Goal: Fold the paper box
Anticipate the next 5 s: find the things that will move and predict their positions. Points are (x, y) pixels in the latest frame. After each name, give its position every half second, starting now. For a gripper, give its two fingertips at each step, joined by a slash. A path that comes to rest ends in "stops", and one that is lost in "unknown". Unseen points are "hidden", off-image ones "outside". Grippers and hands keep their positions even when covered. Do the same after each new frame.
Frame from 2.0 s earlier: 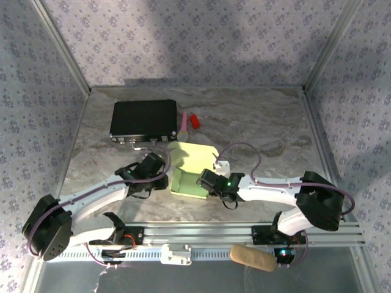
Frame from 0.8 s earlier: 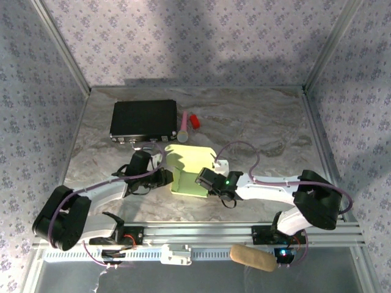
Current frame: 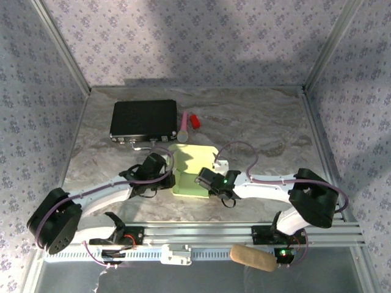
light green paper box: (193, 172) (195, 171) (195, 171) (196, 170) (197, 169) (199, 169) (199, 167) (198, 165) stops
robot's left gripper: (174, 181)/(174, 181) (175, 179)/(175, 179) (172, 178)/(177, 178) (171, 175)/(180, 176) (179, 174)/(179, 174) (179, 175)/(179, 175) (173, 176)/(181, 177) (169, 169)/(179, 169) (162, 158)/(173, 159) (170, 134)/(179, 137) (181, 132)/(187, 137)
robot's right gripper: (216, 184)/(220, 184) (216, 185)/(220, 185) (216, 185)/(219, 184) (216, 185)/(219, 184) (217, 184)/(219, 184) (218, 185)/(220, 185) (218, 185)/(219, 184) (216, 183)/(218, 183) (213, 182)/(221, 181) (224, 168)/(234, 168) (223, 157)/(233, 156)

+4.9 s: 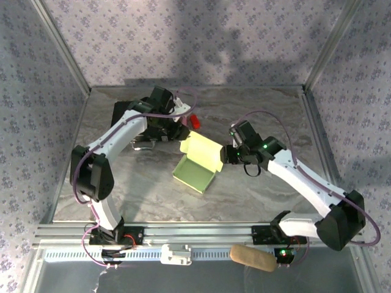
light green paper box: (198, 162) (198, 164) (198, 163) (198, 153) (194, 151) (188, 156) (185, 159) (189, 161) (191, 152) stops
robot's left gripper: (181, 131)/(187, 135) (184, 136)/(190, 140) (183, 141)/(189, 144) (173, 132)/(181, 134) (166, 132)/(174, 134) (167, 133)/(173, 137) (172, 140)/(173, 141) (171, 149)/(172, 149) (171, 146)/(171, 146) (166, 142)/(169, 144) (160, 145)/(168, 148)
robot's right gripper: (224, 156)/(234, 156) (220, 159)/(227, 158) (219, 158)/(223, 157) (220, 153)/(221, 152) (208, 150)/(209, 150) (204, 153)/(204, 153) (205, 153)/(206, 151) (208, 160)/(216, 154) (213, 151)/(222, 147) (210, 147)/(218, 144) (204, 137)/(211, 133)

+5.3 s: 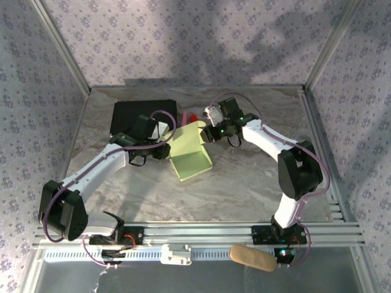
light green paper box: (188, 152) (188, 153) (185, 151) (182, 150) (181, 151) (182, 154) (183, 157) (185, 159) stops
robot's left gripper: (159, 148)/(167, 150) (161, 152)/(166, 153) (164, 151)/(164, 151) (162, 147)/(162, 147) (164, 148)/(164, 148) (164, 155)/(164, 155) (166, 159)/(167, 159) (167, 158)/(167, 158) (168, 159)/(168, 159) (168, 159)/(168, 159) (165, 160)/(169, 160)
robot's right gripper: (202, 136)/(208, 133) (204, 134)/(206, 133) (203, 135)/(205, 134) (201, 136)/(201, 136) (198, 143)/(198, 143) (197, 150)/(197, 150) (197, 158)/(203, 157) (202, 179)/(212, 178) (205, 150)/(212, 161) (189, 142)/(192, 154) (187, 150)/(187, 151)

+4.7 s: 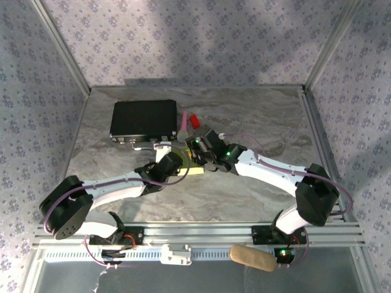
robot's left gripper: (167, 159)/(168, 159) (161, 166)/(173, 166) (152, 174)/(164, 172) (151, 175)/(163, 173) (149, 167)/(160, 164) (153, 162)/(161, 158) (163, 162)/(169, 159) (166, 162)/(169, 160) (166, 161)/(169, 160) (163, 161)/(165, 160) (152, 164)/(163, 157)
robot's right gripper: (187, 143)/(190, 151) (188, 155)/(188, 155) (191, 164)/(191, 164) (193, 170)/(193, 170) (199, 163)/(204, 174) (217, 138)/(227, 144) (208, 151)/(216, 155) (202, 154)/(209, 158) (198, 159)/(207, 164) (191, 160)/(198, 165) (192, 154)/(196, 159)

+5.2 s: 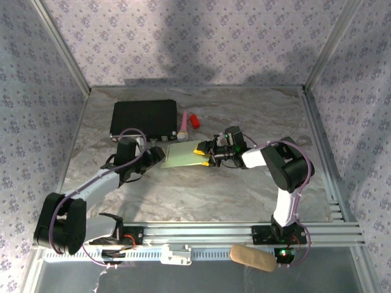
light green paper box: (184, 156) (183, 158) (183, 158) (183, 159) (181, 162) (174, 165) (165, 162) (161, 161) (161, 161) stops
robot's left gripper: (153, 163)/(163, 154) (161, 164)/(165, 149) (165, 168)/(167, 155) (166, 165)/(167, 156) (165, 167)/(166, 158) (155, 173)/(156, 165) (147, 173)/(147, 164) (144, 171)/(144, 162) (143, 172)/(144, 158) (136, 164)/(139, 146) (133, 150)/(148, 142)
robot's right gripper: (194, 152)/(197, 159) (193, 155)/(196, 165) (193, 154)/(196, 165) (194, 155)/(196, 165) (196, 154)/(199, 168) (214, 140)/(223, 143) (188, 161)/(202, 154) (175, 151)/(187, 144) (175, 153)/(185, 147) stops

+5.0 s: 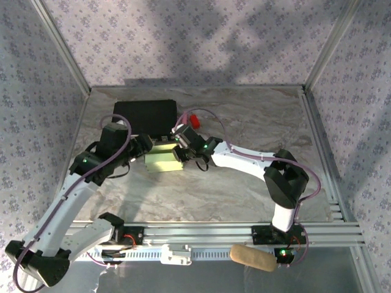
robot's left gripper: (133, 150)/(148, 142) (141, 143)/(157, 153) (148, 143)/(161, 158) (152, 150)/(163, 165) (155, 158)/(162, 169) stops
robot's right gripper: (177, 152)/(185, 148) (178, 152)/(184, 148) (178, 152)/(184, 148) (178, 151)/(184, 149) (182, 151)/(186, 149) (187, 149)/(193, 146) (186, 146)/(192, 142) (185, 148)/(190, 144) (185, 146)/(189, 143) (187, 144)/(193, 138) (184, 145)/(189, 141)

